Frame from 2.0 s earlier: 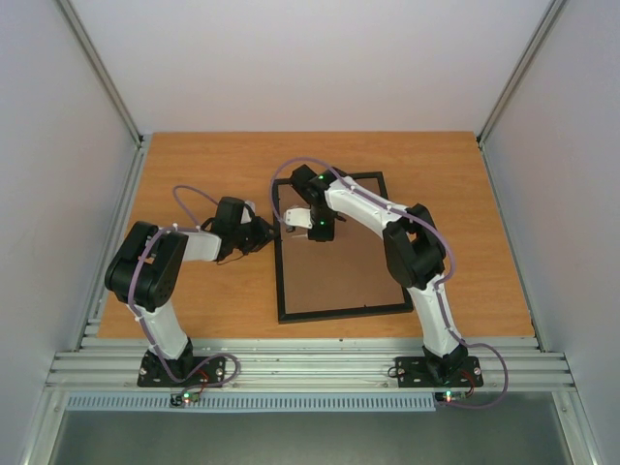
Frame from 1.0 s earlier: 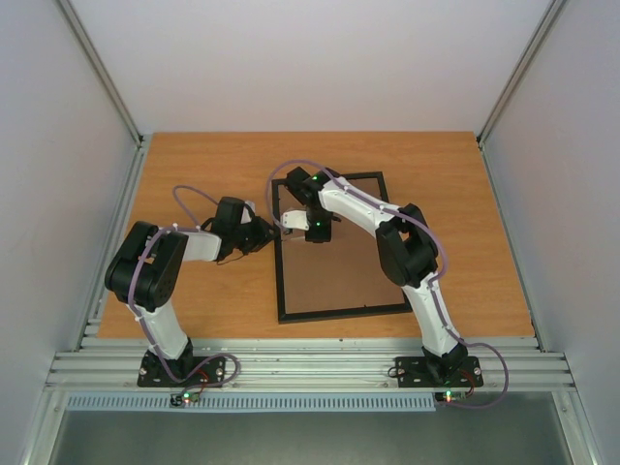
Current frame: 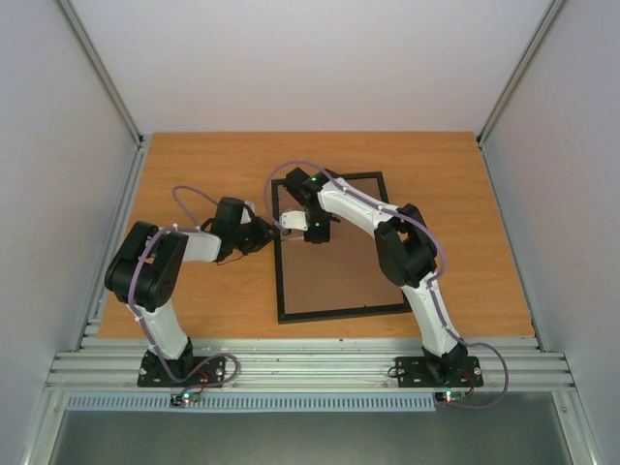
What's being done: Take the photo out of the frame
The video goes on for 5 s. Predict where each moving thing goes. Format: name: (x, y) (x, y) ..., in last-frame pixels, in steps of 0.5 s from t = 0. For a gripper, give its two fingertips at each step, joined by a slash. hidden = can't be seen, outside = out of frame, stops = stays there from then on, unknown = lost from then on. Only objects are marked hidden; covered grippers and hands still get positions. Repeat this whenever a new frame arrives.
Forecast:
small clear-handled screwdriver: (302, 237) (297, 238) (289, 238) (277, 239) (285, 243) (291, 249) (292, 258) (288, 266) (285, 271) (285, 275) (284, 281)
robot's left gripper: (275, 236)/(280, 232) (274, 237)/(279, 233) (273, 238)/(277, 234) (272, 240)/(276, 236) (264, 247)/(269, 242) (249, 239)/(258, 231) (263, 248)/(271, 239) (262, 247)/(267, 238) (268, 239)/(269, 235) (267, 237)/(267, 236) (265, 245)/(266, 244)
robot's right gripper: (313, 240)/(312, 237) (310, 241)/(309, 238) (298, 237)/(297, 234) (276, 244)/(274, 240) (278, 252)/(277, 249) (292, 238)/(293, 234) (281, 244)/(283, 240) (276, 254)/(278, 250) (272, 256)/(274, 252) (272, 265)/(276, 257) (274, 276)/(283, 255)

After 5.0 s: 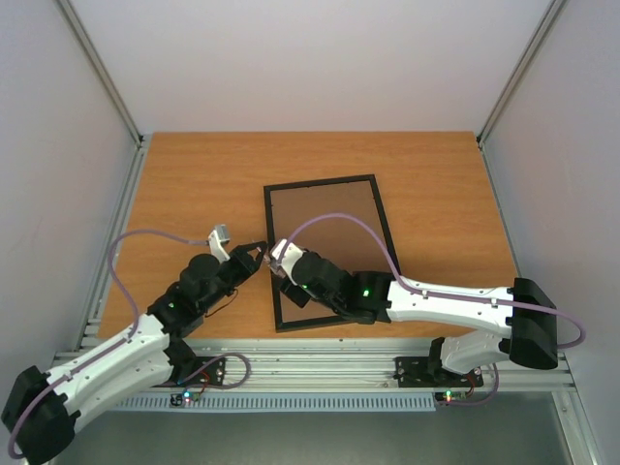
black picture frame with brown backing: (331, 253) (331, 253) (331, 253) (331, 253) (331, 253) (331, 253) (330, 254) (321, 271) stops
small clear-handled screwdriver: (284, 281) (282, 278) (285, 274) (292, 269) (315, 254) (320, 250) (320, 249) (312, 257) (302, 262) (294, 265) (289, 265)
robot's left gripper: (265, 244)/(266, 244) (273, 248)/(273, 247) (272, 245)/(272, 244) (269, 247)/(275, 243) (253, 255)/(277, 250) (258, 268)/(279, 269) (271, 269)/(278, 269) (258, 284)/(264, 284) (244, 273)/(255, 272) (252, 265)/(261, 262) (258, 262)/(264, 260)
robot's right gripper: (275, 277)/(284, 255) (275, 276)/(284, 254) (276, 275)/(282, 261) (282, 264)/(284, 260) (318, 251)/(320, 247) (326, 251)/(328, 248) (325, 254)/(326, 251) (313, 259)/(314, 256) (308, 267)/(308, 264) (301, 269)/(301, 266) (296, 267)/(295, 264)

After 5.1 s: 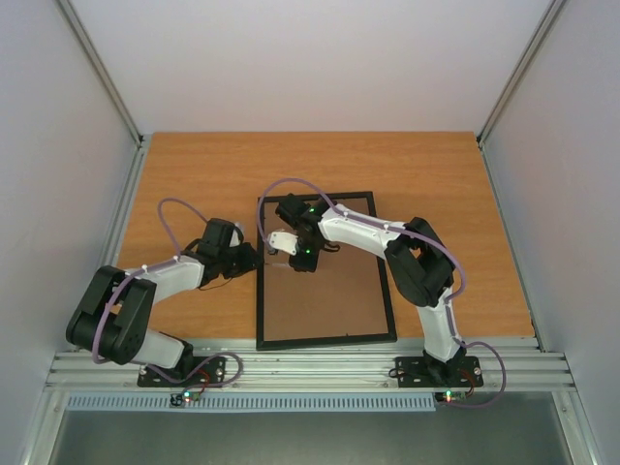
small clear-handled screwdriver: (288, 265) (287, 262) (281, 252) (288, 260) (292, 265) (290, 262) (288, 258) (291, 259) (292, 261) stops
robot's right gripper: (296, 267)/(295, 264) (295, 266)/(295, 263) (286, 253)/(285, 250) (293, 262)/(292, 259) (300, 266)/(300, 263) (298, 263)/(298, 260) (293, 257)/(293, 254) (297, 262)/(297, 260) (299, 265)/(299, 262) stops

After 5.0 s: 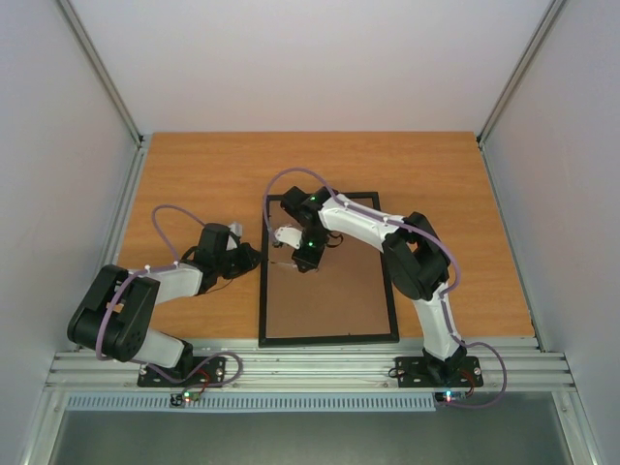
small clear-handled screwdriver: (294, 265) (289, 259) (286, 254) (292, 260) (296, 263) (293, 263) (291, 263) (292, 266) (293, 267) (288, 266) (283, 264)
robot's right gripper: (301, 268)/(301, 265) (298, 265)/(298, 263) (283, 254)/(283, 252) (296, 262)/(296, 260) (301, 266)/(301, 264) (299, 266)/(299, 263) (297, 265)/(297, 262) (299, 272)/(299, 269) (299, 273)/(299, 270) (293, 271)/(293, 268) (287, 273)/(288, 270)

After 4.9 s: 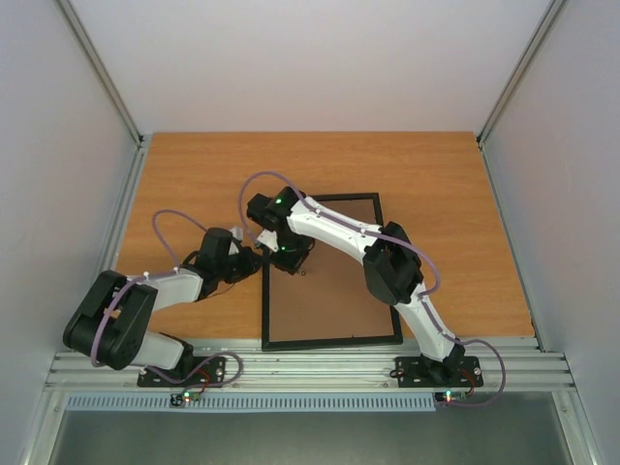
small clear-handled screwdriver: (285, 264) (277, 264) (270, 261) (267, 265) (275, 263) (286, 255) (275, 254) (274, 255) (272, 257) (268, 261) (272, 254)
robot's left gripper: (264, 262)/(265, 261) (264, 261)/(265, 261) (263, 262)/(264, 261) (258, 267)/(260, 266) (240, 272)/(250, 266) (235, 258)/(249, 247) (254, 248)/(261, 240) (261, 235)/(262, 234) (258, 234)/(258, 233) stops
robot's right gripper: (289, 272)/(289, 269) (281, 272)/(282, 269) (273, 268)/(274, 265) (272, 269)/(272, 266) (272, 266)/(273, 262) (282, 259)/(283, 256) (269, 257)/(270, 254) (266, 257)/(268, 249) (264, 259)/(267, 243) (264, 264)/(266, 250) (265, 254)/(266, 250)

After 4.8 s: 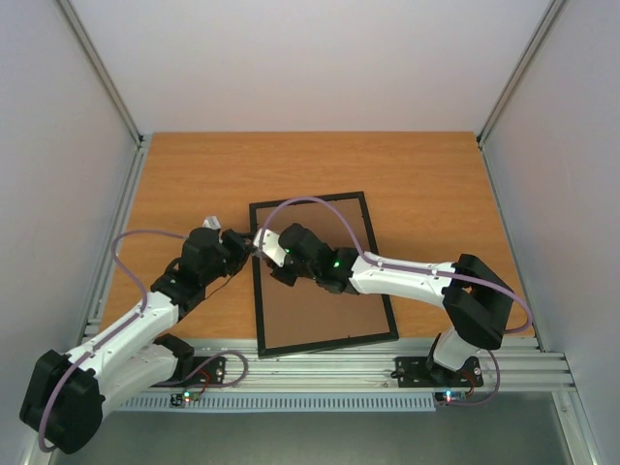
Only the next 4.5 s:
small clear-handled screwdriver: (268, 261) (279, 240) (288, 226) (288, 227) (291, 226) (292, 227) (293, 228) (294, 228) stops
robot's left gripper: (256, 237)/(257, 236) (240, 244)/(247, 235) (235, 229)/(248, 220) (245, 217)/(257, 211) (251, 219)/(258, 217) (255, 219)/(261, 217) (257, 218)/(263, 217) (265, 220)/(270, 219) stops
robot's right gripper: (264, 257)/(265, 251) (273, 252)/(274, 248) (294, 231)/(294, 227) (294, 228)/(294, 225) (295, 226)/(295, 223) (297, 229)/(297, 226) (298, 230)/(298, 226) (301, 230)/(300, 227) stops

